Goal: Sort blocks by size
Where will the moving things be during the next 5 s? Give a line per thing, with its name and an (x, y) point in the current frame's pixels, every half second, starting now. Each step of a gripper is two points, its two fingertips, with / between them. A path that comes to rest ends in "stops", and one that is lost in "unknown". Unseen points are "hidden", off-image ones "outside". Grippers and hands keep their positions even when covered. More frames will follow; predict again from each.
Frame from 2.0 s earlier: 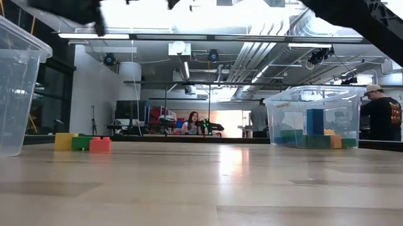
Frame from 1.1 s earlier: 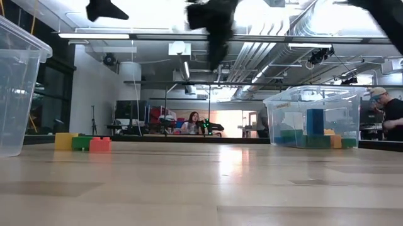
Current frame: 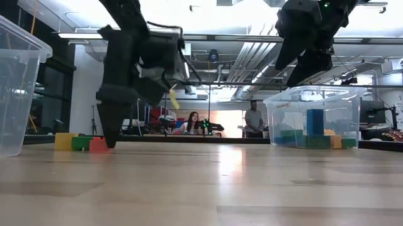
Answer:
red block: (100, 145) (99, 145) (111, 107) (129, 49) hidden hidden hidden hidden hidden hidden hidden
green block: (82, 143) (82, 143) (81, 143) (82, 143) (82, 143) (82, 143) (82, 143) (82, 143) (108, 120) (53, 44) hidden
robot's left gripper: (109, 143)/(110, 148) (98, 150)/(94, 155) (109, 138)/(108, 138) (73, 27)/(71, 18) outside (91, 46)/(90, 28) (88, 128)/(76, 129) (83, 151)/(69, 158) (97, 141)/(94, 143) (91, 38)/(91, 33) outside
robot's right gripper: (277, 72)/(288, 87) (276, 72)/(287, 87) (275, 72)/(286, 86) (269, 70)/(281, 83) (268, 70)/(281, 84) (266, 68)/(279, 83) (265, 67)/(279, 83) stops

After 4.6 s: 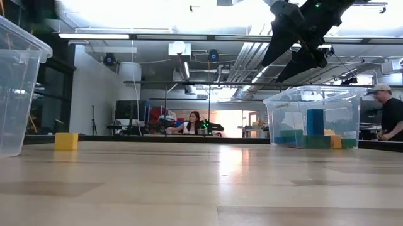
yellow block: (66, 141) (66, 141) (66, 141) (66, 141) (66, 141) (68, 139) (78, 128) (88, 117) (94, 110) hidden hidden
robot's left gripper: (46, 33)/(44, 27) outside (68, 43)/(64, 21) (74, 117)/(65, 115) (81, 129)/(74, 132) (67, 136)/(63, 139) (68, 147)/(67, 150) (64, 147)/(62, 149) (106, 62)/(108, 56) outside outside

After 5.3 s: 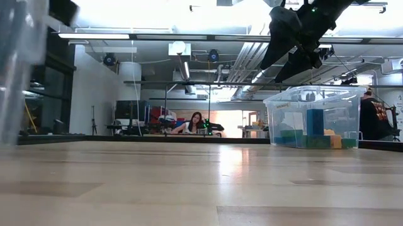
yellow block: hidden (80, 71) (52, 55) hidden hidden hidden hidden hidden hidden hidden hidden
clear plastic bin: (16, 69) (52, 87) (53, 87) (53, 87) (53, 87) (50, 86) (46, 84) stops
robot's left gripper: (4, 72)/(1, 73) (72, 82)/(66, 79) (52, 64)/(40, 56) (85, 42)/(72, 29) (109, 70)/(109, 70) (113, 90)/(113, 90) (123, 50)/(123, 50) (143, 32)/(143, 32) (119, 60)/(119, 60) (116, 64)/(116, 64) (110, 57)/(110, 57)
robot's right gripper: (261, 70)/(275, 82) (261, 70)/(275, 82) (260, 72)/(275, 83) (249, 45)/(261, 61) (249, 42)/(254, 49) (265, 35)/(265, 35) (266, 33)/(266, 33) (264, 30)/(264, 30) (267, 22)/(267, 22) (285, 12)/(285, 12) (293, 32)/(293, 32)

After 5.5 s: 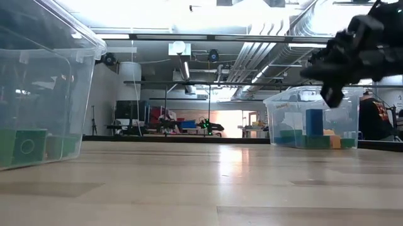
robot's left gripper: (103, 61)/(103, 61) (101, 49)/(101, 49) (101, 49)/(101, 49) (101, 49)/(101, 49) (103, 53)/(103, 53) (96, 50)/(96, 50) stops
robot's right gripper: (298, 69)/(298, 69) (313, 102)/(313, 102) (318, 38)/(318, 38) (317, 52)/(317, 53) (317, 58)/(317, 58) stops

